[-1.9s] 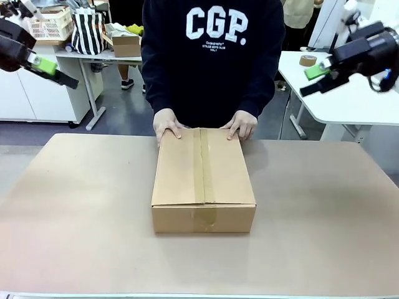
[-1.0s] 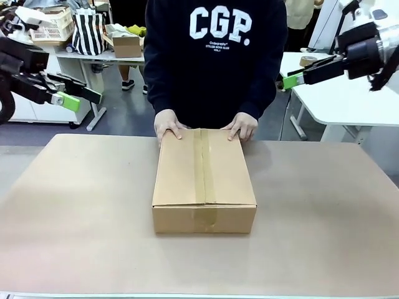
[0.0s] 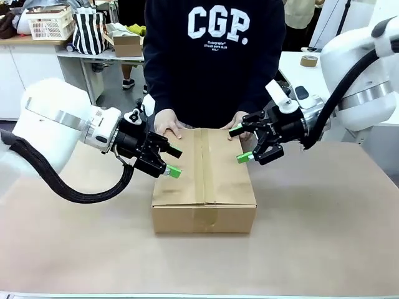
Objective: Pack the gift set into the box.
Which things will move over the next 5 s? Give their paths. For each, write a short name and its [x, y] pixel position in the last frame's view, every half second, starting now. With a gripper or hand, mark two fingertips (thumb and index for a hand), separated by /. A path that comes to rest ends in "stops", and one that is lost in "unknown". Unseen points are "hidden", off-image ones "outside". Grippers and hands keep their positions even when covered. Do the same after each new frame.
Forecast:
brown packing tape roll: [308, 60] hidden hidden [308, 60] [308, 60] [308, 60] [308, 60] [308, 60] [308, 60] [308, 60] [276, 62]
hand on the left: [186, 128]/[181, 138] [185, 128]/[180, 138] [185, 128]/[179, 138] [186, 128]/[180, 138] [185, 128]/[180, 138] [185, 128]/[179, 138] [197, 118]/[194, 124] [214, 117]/[210, 122] [231, 118]/[226, 124] [248, 120]/[241, 125] [236, 100]/[234, 107]
hand on the right: [221, 128]/[229, 139] [221, 128]/[229, 139] [220, 128]/[228, 138] [221, 128]/[229, 138] [221, 128]/[229, 138] [221, 128]/[229, 138] [227, 126]/[236, 134] [250, 107]/[259, 111] [277, 84]/[285, 85] [304, 61]/[312, 59] [278, 58]/[282, 64]
robot's right gripper: [229, 135]/[236, 158] [223, 144]/[229, 165] [214, 152]/[219, 172] [219, 155]/[223, 173] [225, 155]/[228, 172] stops

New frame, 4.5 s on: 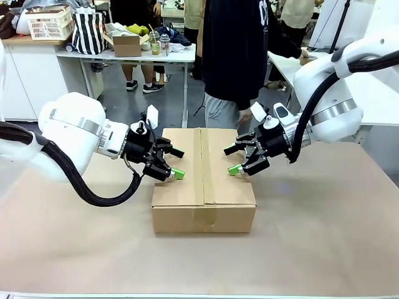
brown packing tape roll: [308, 60] [276, 62] [245, 63] [228, 68] [235, 78] [225, 86] [211, 89] [208, 102] [207, 117] [207, 130] [207, 136]
hand on the left: [248, 120]/[241, 125] [236, 100]/[234, 107] [223, 79]/[227, 89] [216, 66]/[220, 80] [218, 62]/[211, 82] [225, 67]/[222, 73] [214, 72]/[211, 77] [211, 115]/[210, 121] [210, 168]/[212, 175] [210, 208]/[214, 216] [209, 220]/[212, 228]
hand on the right: [304, 61]/[312, 59] [278, 58]/[282, 64] [253, 55]/[253, 70] [236, 56]/[237, 72] [231, 60]/[241, 69] [225, 67]/[231, 73] [214, 69]/[219, 79] [209, 84]/[217, 99] [204, 102]/[217, 123] [203, 117]/[217, 142] [202, 124]/[216, 149]

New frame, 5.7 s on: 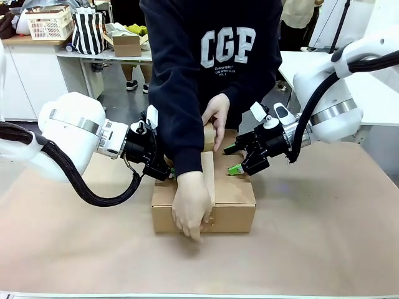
brown packing tape roll: [207, 137] [206, 131] [206, 125] hidden [203, 114] [204, 112] [203, 111] [203, 111] [202, 111] [201, 115] [201, 120]
hand on the left: [206, 221]/[198, 240] [220, 175]/[211, 195] [215, 130]/[211, 153] [212, 120]/[210, 142] [210, 113]/[209, 134] [209, 106]/[210, 128] [208, 107]/[210, 127] [207, 108]/[209, 127] [206, 110]/[209, 127] [205, 115]/[208, 131] [203, 119]/[209, 134]
hand on the right: [202, 125]/[216, 149] [203, 119]/[213, 134] [205, 113]/[213, 129] [205, 111]/[212, 125] [207, 108]/[211, 120] [205, 103]/[213, 114] [204, 103]/[212, 113] [204, 103]/[210, 113] [203, 104]/[209, 113] [202, 109]/[209, 117] [201, 114]/[209, 121]

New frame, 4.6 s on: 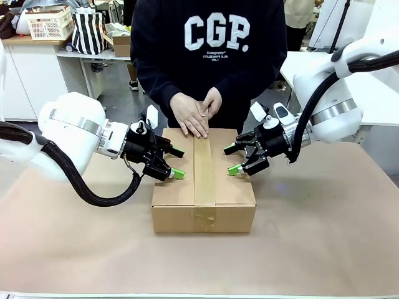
brown packing tape roll: [201, 116] [201, 120] [202, 125] [203, 127] [202, 126] [202, 125] [202, 125] [202, 125] [207, 123] [219, 116] [230, 109]
hand on the left: [204, 116]/[208, 132] [203, 119]/[209, 134] [202, 123]/[210, 136] [201, 125]/[211, 137] [201, 125]/[212, 137] [202, 125]/[212, 137] [203, 124]/[212, 135] [202, 121]/[208, 131] [199, 121]/[203, 129] [196, 125]/[203, 129] [195, 127]/[204, 131]
hand on the right: [202, 110]/[209, 118] [201, 115]/[209, 122] [200, 120]/[210, 127] [197, 121]/[210, 129] [195, 118]/[209, 127] [196, 118]/[209, 127] [200, 119]/[209, 126] [202, 120]/[208, 127] [206, 117]/[213, 124] [218, 108]/[225, 116] [228, 98]/[236, 109]

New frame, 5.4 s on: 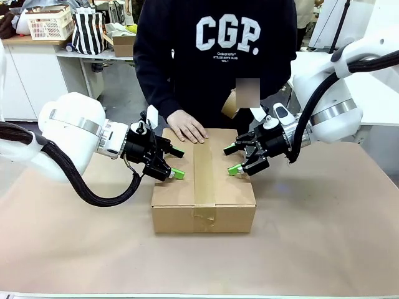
brown packing tape roll: [234, 104] [238, 98] [244, 106] [254, 120] hidden hidden hidden hidden [267, 142] stops
hand on the left: [199, 126]/[208, 137] [206, 128]/[208, 138] [185, 131]/[190, 140] [147, 137]/[144, 144] outside outside outside [163, 138]/[160, 145] outside [165, 138]/[162, 145] [165, 138]/[162, 145]
hand on the right: [234, 91]/[241, 102] [243, 92]/[244, 101] [247, 98]/[249, 109] [250, 112]/[254, 124] outside outside outside outside [259, 137]/[265, 143] stops
robot's left gripper: [184, 176]/[184, 155] [184, 176]/[184, 155] [184, 176]/[184, 155] [184, 176]/[184, 155] [184, 176]/[184, 155] [184, 176]/[184, 155] [184, 176]/[184, 155] [181, 171]/[180, 153] [154, 123]/[160, 121] [153, 124]/[161, 123] [127, 103]/[137, 122]
robot's right gripper: [224, 155]/[228, 172] [224, 155]/[228, 172] [224, 155]/[228, 172] [224, 155]/[228, 172] [224, 155]/[228, 172] [224, 155]/[228, 172] [224, 155]/[228, 172] [225, 147]/[228, 157] [236, 123]/[236, 116] [239, 126]/[239, 120] [260, 132]/[260, 106]

